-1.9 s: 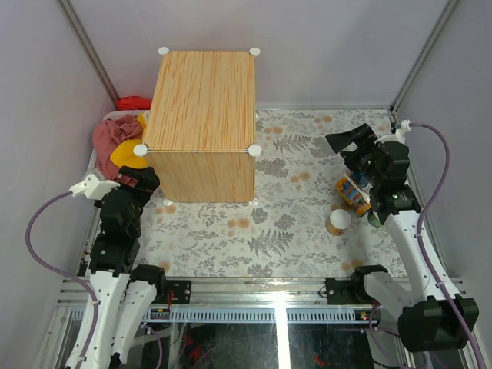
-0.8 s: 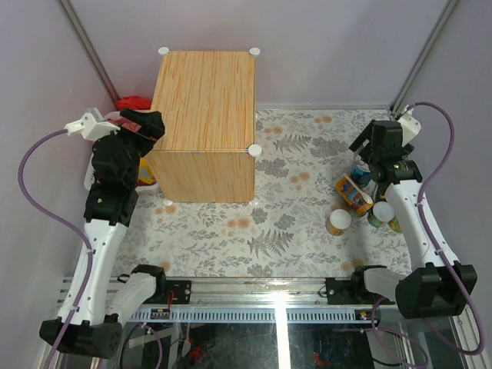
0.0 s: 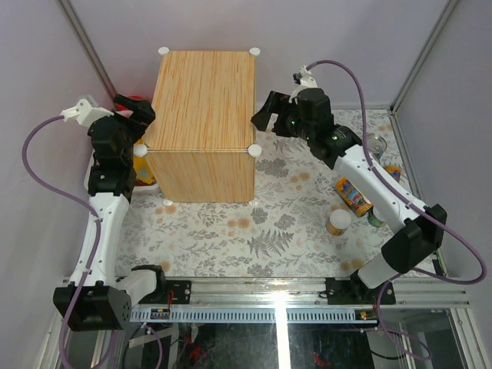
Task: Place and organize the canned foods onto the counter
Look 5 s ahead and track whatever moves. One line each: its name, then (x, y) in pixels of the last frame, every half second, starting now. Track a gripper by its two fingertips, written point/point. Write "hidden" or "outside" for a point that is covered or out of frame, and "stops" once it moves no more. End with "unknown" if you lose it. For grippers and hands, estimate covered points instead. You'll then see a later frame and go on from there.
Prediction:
wood-grain cube counter: (202, 127) (202, 127) (207, 127) (225, 134) (230, 153) (227, 167) (231, 170) (239, 168) (250, 168) stops
robot's left gripper: (126, 122)/(144, 101) (143, 118)/(159, 100) (152, 115)/(164, 103) (172, 124)/(186, 115) (175, 150)/(190, 143) (172, 168)/(185, 163) (175, 170)/(187, 166) (182, 162)/(196, 158) (194, 179)/(205, 175) (181, 169)/(197, 162) (177, 145)/(197, 136)
robot's right gripper: (253, 119)/(275, 123) (242, 116)/(263, 120) (241, 119)/(257, 123) (257, 129)/(274, 132) (260, 154)/(279, 155) (259, 174)/(279, 174) (261, 178)/(284, 177) (264, 178)/(292, 176) (286, 145)/(316, 147) (312, 129)/(343, 136) (368, 122)/(393, 140)

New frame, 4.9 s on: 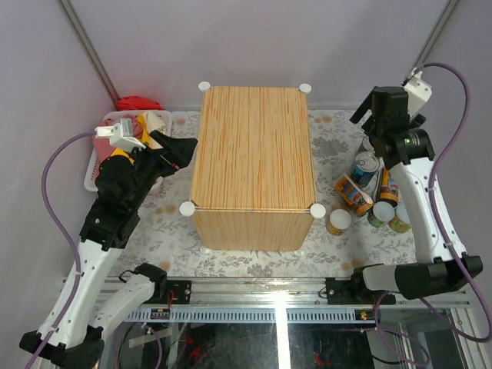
robot's left gripper: (176, 148)/(195, 139) (176, 135)/(199, 129) (174, 133)/(198, 128) (175, 133)/(200, 129) (175, 133)/(199, 128) (174, 133)/(199, 128) (176, 133)/(200, 127) (177, 132)/(201, 127) (177, 133)/(201, 127) (176, 135)/(201, 130) (174, 139)/(199, 133)
robot's right gripper: (362, 115)/(389, 133) (367, 131)/(389, 147) (365, 138)/(387, 152) (366, 144)/(388, 157) (365, 140)/(387, 153) (359, 138)/(382, 150) (361, 139)/(383, 151) (364, 139)/(387, 152) (364, 141)/(387, 154) (361, 146)/(384, 158) (361, 147)/(383, 158)

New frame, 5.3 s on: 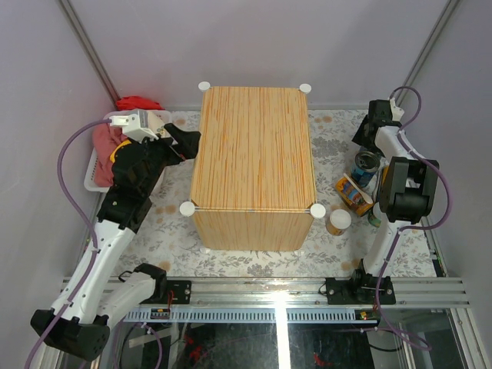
dark navy can: (371, 149) (372, 147) (373, 145) (366, 124) (346, 91) (284, 98) (240, 99) (218, 119) (214, 112) (215, 101) (219, 91)
robot's right gripper: (363, 145)/(385, 155) (365, 144)/(386, 154) (366, 139)/(388, 148) (362, 112)/(387, 120) (338, 83)/(368, 87) (273, 98)/(304, 90) (221, 101)/(251, 88) (204, 117)/(232, 104) (199, 111)/(227, 97) (202, 99)/(231, 87) (206, 88)/(234, 79)

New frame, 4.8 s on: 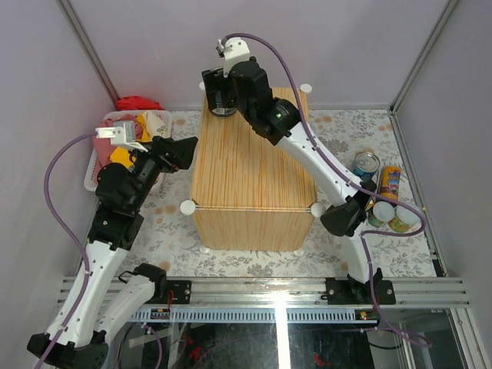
robot's left gripper: (174, 138)/(196, 137) (180, 141)/(201, 141) (182, 141)/(203, 142) (183, 142)/(204, 142) (181, 142)/(201, 143) (178, 143)/(197, 142) (180, 142)/(199, 141) (181, 141)/(199, 139) (184, 144)/(202, 142) (187, 144)/(204, 142) (189, 144)/(207, 141)
robot's right gripper: (208, 90)/(236, 81) (203, 86)/(230, 77) (202, 86)/(231, 76) (206, 80)/(236, 70) (233, 76)/(267, 68) (337, 99)/(375, 106) (367, 143)/(396, 157) (358, 160)/(384, 173) (351, 164)/(377, 177) stops

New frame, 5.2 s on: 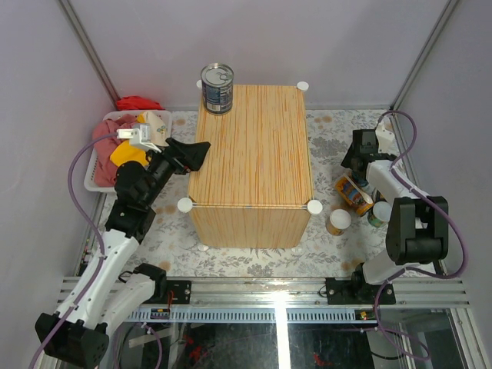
bright blue soup can: (364, 169) (365, 168) (367, 167) (367, 166) (365, 163) (355, 126) (326, 92) (288, 87) (277, 88) (279, 91) (279, 92)
robot's right gripper: (354, 166)/(377, 177) (358, 161)/(381, 173) (361, 160)/(384, 171) (362, 158)/(385, 168) (359, 155)/(383, 164) (351, 115)/(378, 122) (320, 78)/(351, 79) (274, 78)/(303, 73) (264, 83)/(292, 76) (270, 91)/(298, 84) (269, 91)/(298, 85)

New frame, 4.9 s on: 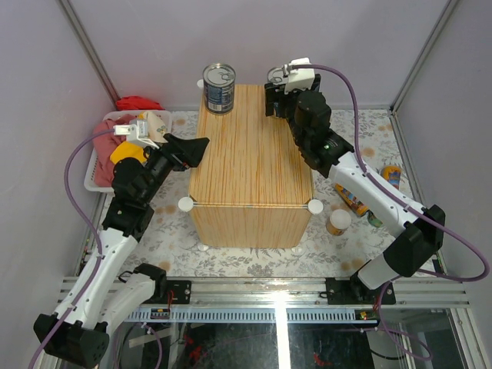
robot's right gripper: (269, 91)/(298, 85) (267, 89)/(295, 83) (264, 88)/(295, 82) (271, 82)/(304, 78) (320, 80)/(357, 86) (352, 141)/(381, 158) (359, 165)/(368, 192) (362, 152)/(374, 178) (353, 154)/(378, 161) (332, 174)/(359, 170) (335, 184)/(362, 179)

